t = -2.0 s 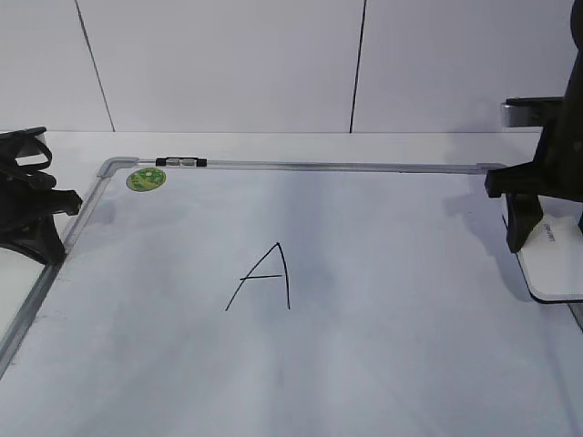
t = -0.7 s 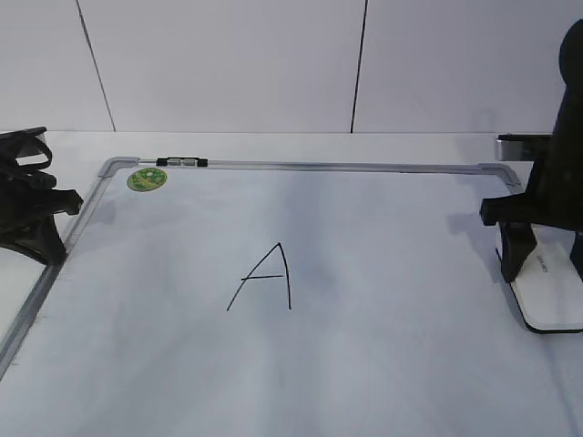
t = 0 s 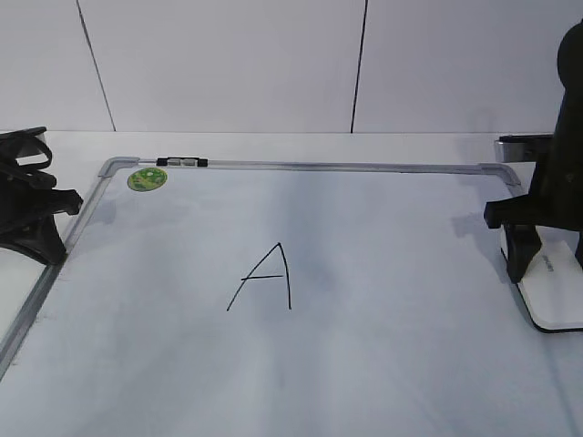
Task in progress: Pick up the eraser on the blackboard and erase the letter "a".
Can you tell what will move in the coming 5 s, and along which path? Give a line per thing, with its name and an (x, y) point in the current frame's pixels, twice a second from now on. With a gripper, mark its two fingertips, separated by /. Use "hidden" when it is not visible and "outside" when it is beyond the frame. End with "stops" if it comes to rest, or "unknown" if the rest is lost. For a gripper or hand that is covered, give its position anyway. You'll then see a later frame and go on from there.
white eraser: (549, 282) (549, 282) (549, 282) (542, 285) (537, 288) stops
left gripper: (60, 262)/(48, 264) (60, 262)/(48, 264) (60, 262)/(48, 264) (60, 262)/(48, 264) (60, 262)/(48, 264) (60, 262)/(48, 264) (61, 262)/(49, 264) (62, 262)/(49, 264) (63, 262)/(50, 264) (66, 255)/(43, 259) (60, 216)/(18, 223)
right gripper: (516, 282)/(581, 280) (516, 282)/(581, 280) (516, 282)/(581, 280) (508, 284)/(580, 282) (507, 284)/(577, 282) (506, 278)/(577, 275) (505, 260)/(576, 259) (505, 230)/(576, 231) (505, 200)/(576, 203) (503, 197)/(574, 201) (503, 190)/(574, 194)

